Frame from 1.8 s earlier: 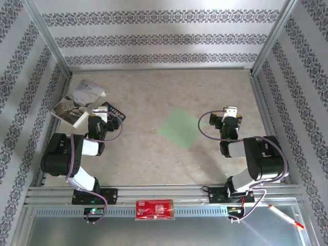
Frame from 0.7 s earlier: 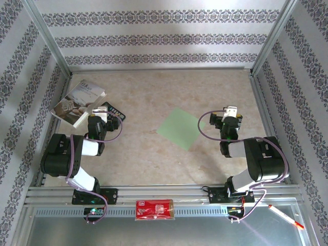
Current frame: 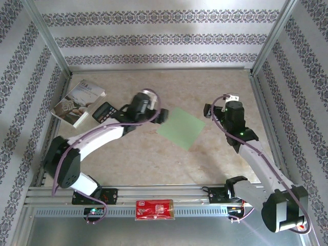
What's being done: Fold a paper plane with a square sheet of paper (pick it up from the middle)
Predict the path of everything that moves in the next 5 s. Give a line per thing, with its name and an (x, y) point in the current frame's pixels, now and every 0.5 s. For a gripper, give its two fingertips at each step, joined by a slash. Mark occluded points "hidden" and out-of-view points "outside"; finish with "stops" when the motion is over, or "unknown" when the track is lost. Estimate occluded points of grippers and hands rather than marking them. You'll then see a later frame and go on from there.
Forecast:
green square paper sheet: (181, 129) (181, 129) (172, 133) (167, 136) (166, 136) (166, 136) (166, 136) (165, 136) (166, 135) (171, 130) (171, 137)
robot's left gripper: (148, 106)/(165, 112) (172, 129)/(185, 139) (165, 133)/(177, 143) (155, 131)/(169, 141) (158, 129)/(169, 140) (159, 130)/(170, 142) (159, 131)/(170, 143) (160, 132)/(170, 143) (163, 137)/(168, 141) (170, 132)/(172, 130) (167, 138)/(170, 136)
robot's right gripper: (210, 105)/(228, 108) (213, 112)/(230, 117) (212, 113)/(229, 118) (209, 114)/(226, 119) (209, 115)/(226, 120) (209, 116)/(225, 121) (209, 116)/(225, 121) (209, 116)/(225, 121) (208, 117)/(225, 121) (196, 121)/(211, 124) (179, 132)/(192, 134)

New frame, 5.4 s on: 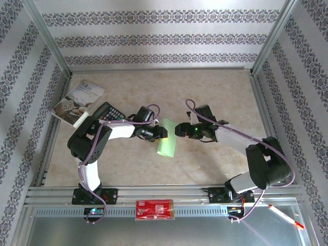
green square paper sheet: (168, 137) (168, 137) (167, 137) (165, 137) (164, 137) (163, 138) (162, 138) stops
robot's left gripper: (163, 139)/(167, 137) (162, 139)/(167, 137) (160, 139)/(168, 138) (158, 139)/(165, 139) (159, 139)/(163, 139) (158, 140)/(162, 139) (157, 140)/(162, 140) stops
robot's right gripper: (176, 132)/(184, 134) (172, 134)/(176, 135) (171, 135)/(174, 136) (168, 133)/(172, 134) (171, 129)/(175, 130) (173, 133)/(178, 134) (170, 129)/(175, 130) (170, 128)/(175, 130) (170, 128)/(174, 129) stops

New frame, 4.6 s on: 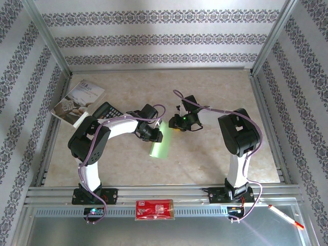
robot's right gripper: (169, 127)/(173, 128) (169, 127)/(172, 128) (168, 127)/(172, 128) (168, 127)/(172, 128) (168, 126)/(171, 127) (167, 124)/(171, 125) (174, 121)/(176, 122) (170, 136)/(170, 136) (169, 136)/(169, 136) (168, 137)/(168, 137) (167, 139)/(167, 139)

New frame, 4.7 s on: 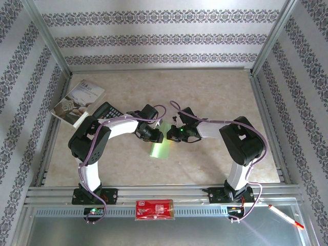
robot's left gripper: (155, 142)/(160, 142) (155, 142)/(160, 143) (155, 142)/(161, 142) (146, 141)/(156, 143) (155, 141)/(160, 141) (159, 138)/(163, 139) (160, 137)/(165, 136) (155, 141)/(159, 141) (155, 140)/(159, 140) (156, 134)/(160, 134) (157, 131)/(161, 131)

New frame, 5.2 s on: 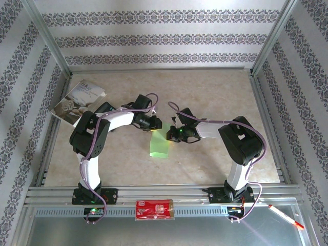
robot's left gripper: (158, 129)/(161, 128) (156, 128)/(160, 127) (156, 126)/(159, 125) (157, 128)/(162, 128) (152, 142)/(156, 142) (153, 147)/(157, 146) (151, 146)/(155, 145) (148, 152)/(152, 151) (155, 137)/(158, 136) (155, 134)/(158, 133) (158, 127)/(161, 126)

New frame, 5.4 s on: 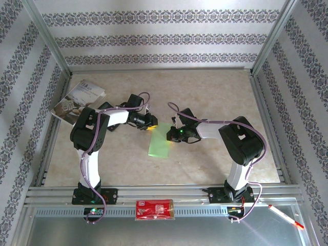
robot's left gripper: (155, 127)/(158, 125) (159, 123)/(162, 121) (154, 123)/(157, 121) (157, 136)/(160, 135) (154, 142)/(157, 141) (154, 143)/(157, 142) (154, 146)/(156, 145) (154, 147)/(154, 146) stops
robot's right gripper: (168, 139)/(168, 139) (168, 139)/(168, 139) (169, 139)/(169, 139) (169, 139)/(169, 139) (169, 139)/(169, 139) (169, 139)/(169, 139) (169, 139)/(169, 139) (172, 140)/(174, 141) (159, 136)/(159, 136) (152, 137)/(152, 137) (152, 136)/(152, 136)

